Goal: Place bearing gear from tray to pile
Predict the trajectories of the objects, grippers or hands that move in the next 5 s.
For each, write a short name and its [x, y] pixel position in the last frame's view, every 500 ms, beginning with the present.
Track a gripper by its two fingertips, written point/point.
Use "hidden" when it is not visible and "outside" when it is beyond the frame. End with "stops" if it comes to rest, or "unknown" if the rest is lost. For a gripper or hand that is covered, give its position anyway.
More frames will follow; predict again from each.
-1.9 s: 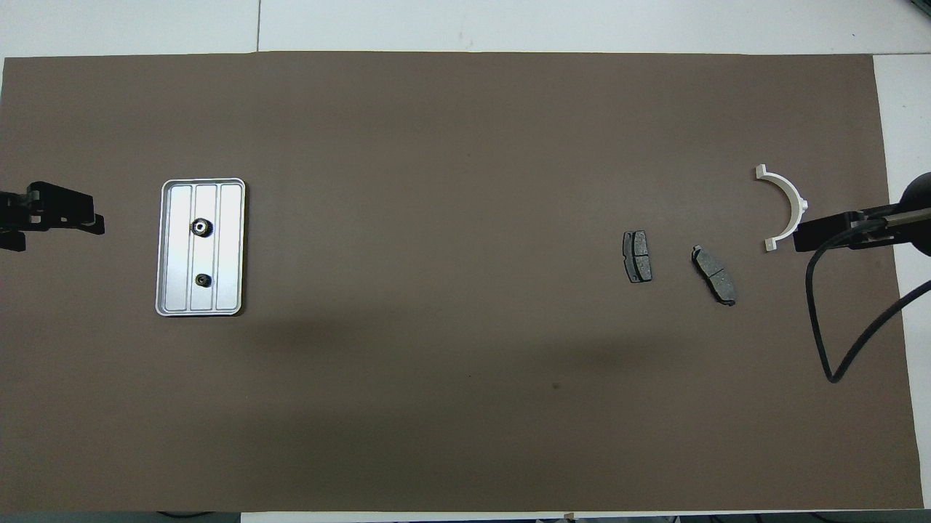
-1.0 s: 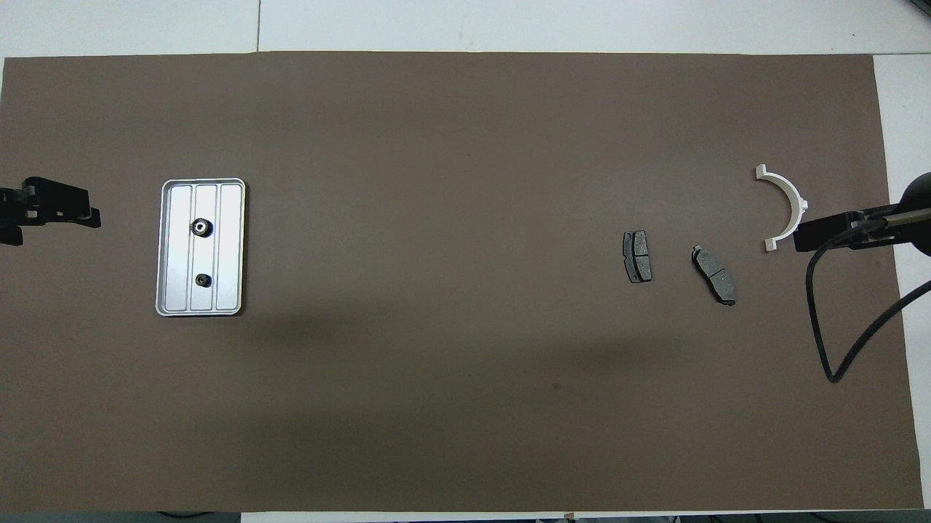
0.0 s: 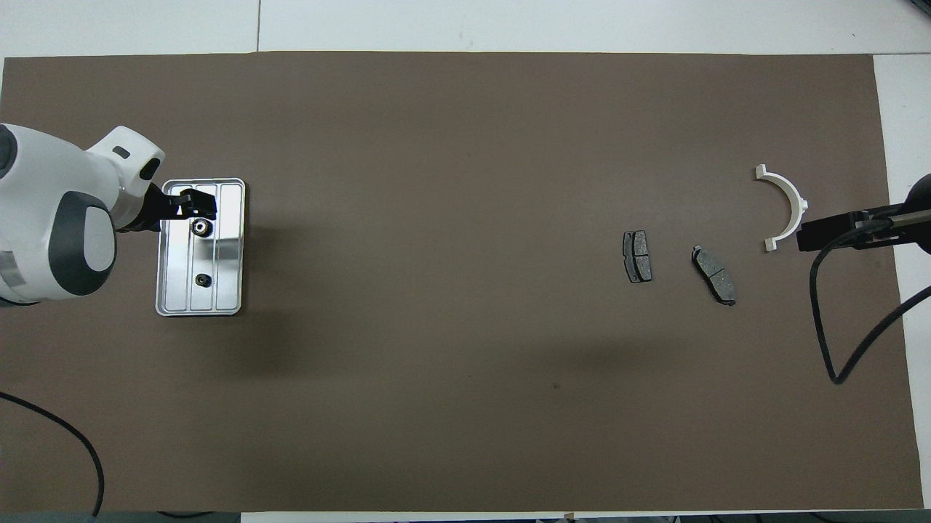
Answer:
robot's left gripper: [209, 212]/[158, 223] [213, 212]/[167, 222] [211, 217]/[175, 225] [212, 222]/[181, 229] [211, 221]/[186, 227] [225, 202]/[206, 209] [373, 200]/[356, 211] [437, 231]/[422, 242] [445, 235]/[428, 247] [417, 210]/[375, 239] [261, 233]/[209, 247]
robot's right gripper: [888, 231]/[805, 240] [891, 231]/[807, 240] [874, 232]/[791, 243] [851, 232]/[769, 247] [851, 232]/[769, 248] [851, 232]/[769, 248] [851, 232]/[768, 248] [851, 233]/[769, 248] [851, 233]/[769, 248] [820, 240]/[737, 249] [677, 244]/[602, 238]

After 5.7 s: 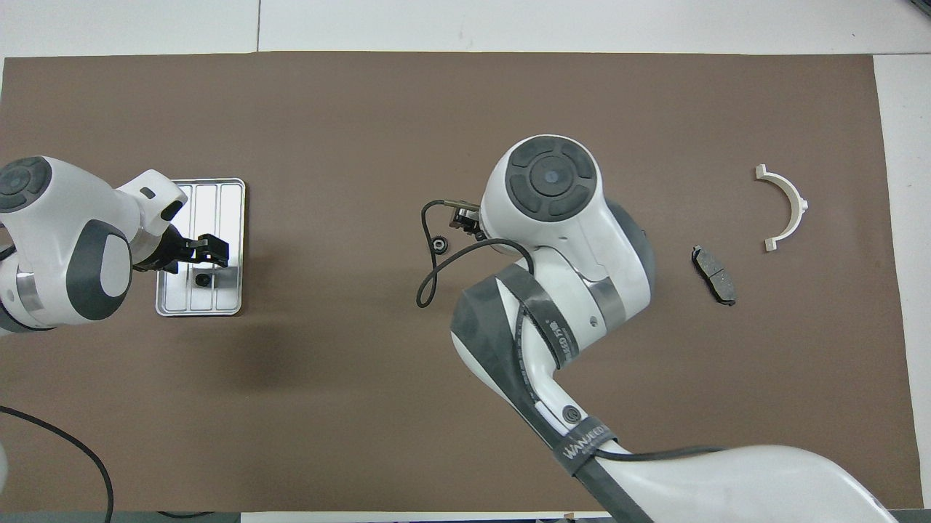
smaller black bearing gear: [202, 280] [202, 280] [202, 280] [202, 280] [202, 280] [202, 280] [202, 280] [205, 270] [209, 248] hidden hidden
robot's left gripper: [221, 258]/[175, 265] [216, 275]/[175, 283] [213, 268]/[178, 277] [215, 273]/[184, 280] [216, 273]/[185, 280] [216, 273]/[185, 280] [216, 273]/[187, 280] [207, 275]/[195, 278] [224, 238]/[212, 243] [379, 210]/[367, 217] [430, 219]/[419, 226]
robot's right gripper: [532, 244]/[475, 228] [478, 234]/[428, 216] [463, 237]/[415, 221] [460, 244]/[414, 229] [463, 250]/[417, 235] [456, 249]/[420, 238] [446, 243]/[429, 238] [492, 214]/[472, 210] [630, 150]/[606, 153] [698, 135]/[677, 140] [693, 149]/[675, 154]

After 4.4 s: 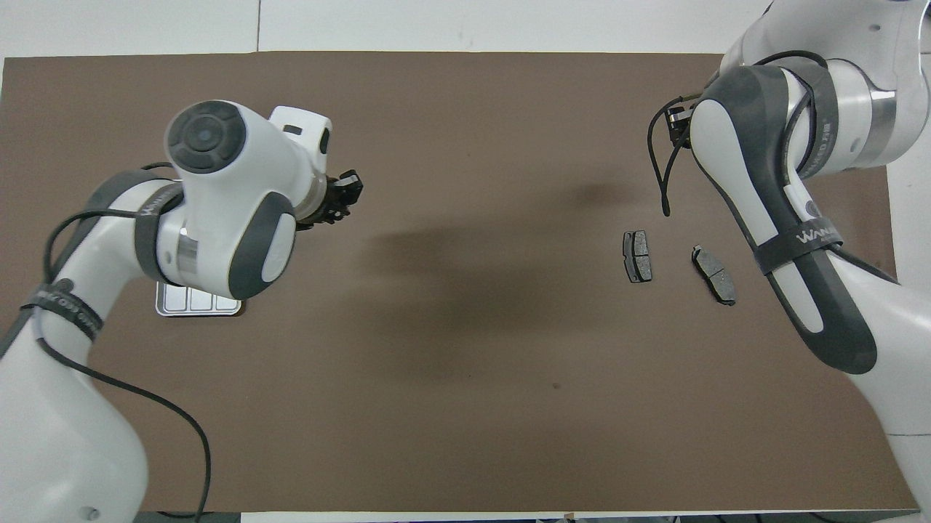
robot's left gripper: [343, 207]/[331, 214] [430, 216]/[419, 223] [430, 220]/[420, 227] [432, 220]/[419, 230] [375, 172]/[333, 208] [189, 190]/[127, 228] [96, 246]/[22, 276] [105, 247]/[32, 271] [93, 243]/[18, 265] [93, 247]/[17, 268] [99, 247]/[23, 266]
robot's right gripper: [698, 135]/[676, 139] [695, 150]/[676, 154] [690, 148]/[672, 153] [689, 149]/[664, 155] [679, 155]/[627, 162] [546, 216]/[490, 203] [466, 260]/[416, 240] [455, 251]/[409, 233] [458, 249]/[413, 232] [456, 238]/[411, 220] [453, 238]/[414, 222]

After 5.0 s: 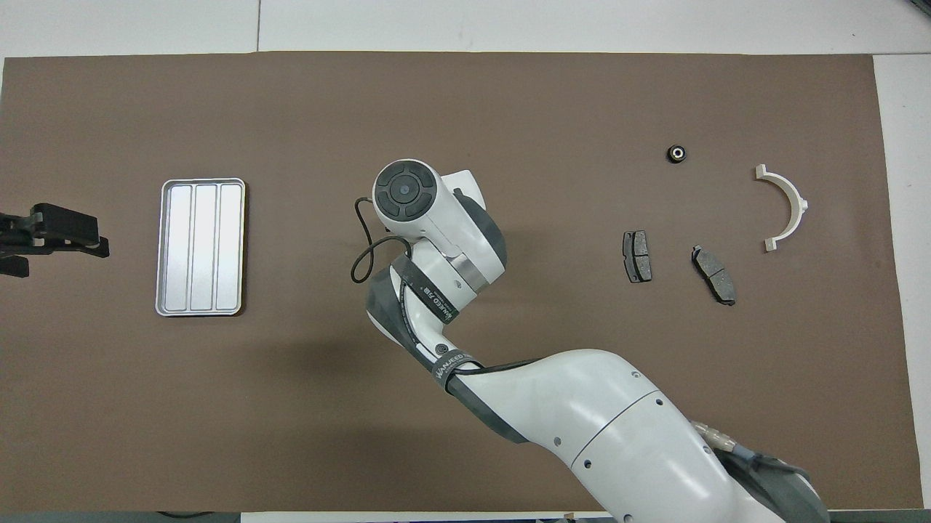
robot's right gripper: [454, 238]/[413, 222] [440, 232]/[420, 224] [435, 229]/[423, 225] [512, 176]/[499, 174] [604, 142]/[591, 143] [605, 152]/[593, 153] [618, 150]/[578, 154] [650, 134]/[595, 138] [711, 127]/[652, 134] [831, 157]/[755, 165] [909, 238]/[823, 241]

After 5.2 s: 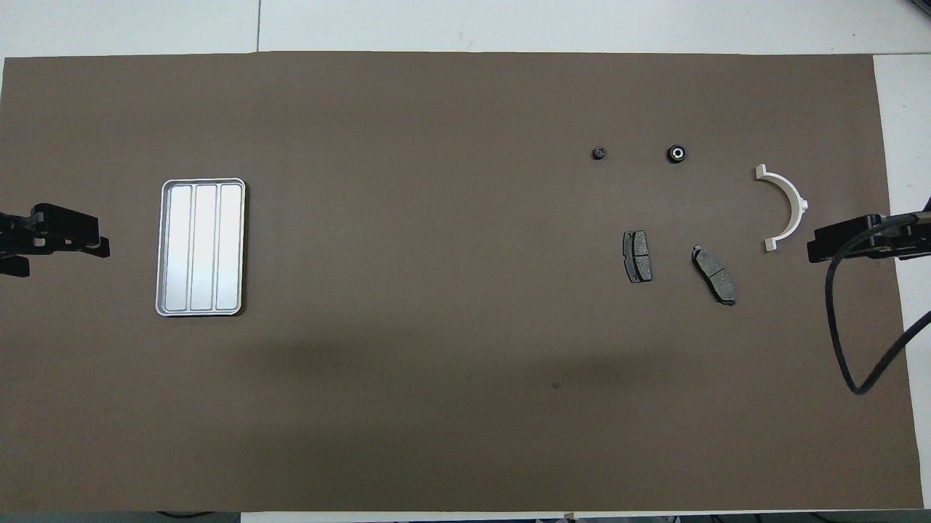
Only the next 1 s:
robot's right gripper: [900, 249]/[815, 252] [898, 244]/[813, 248] [902, 217]/[815, 222]

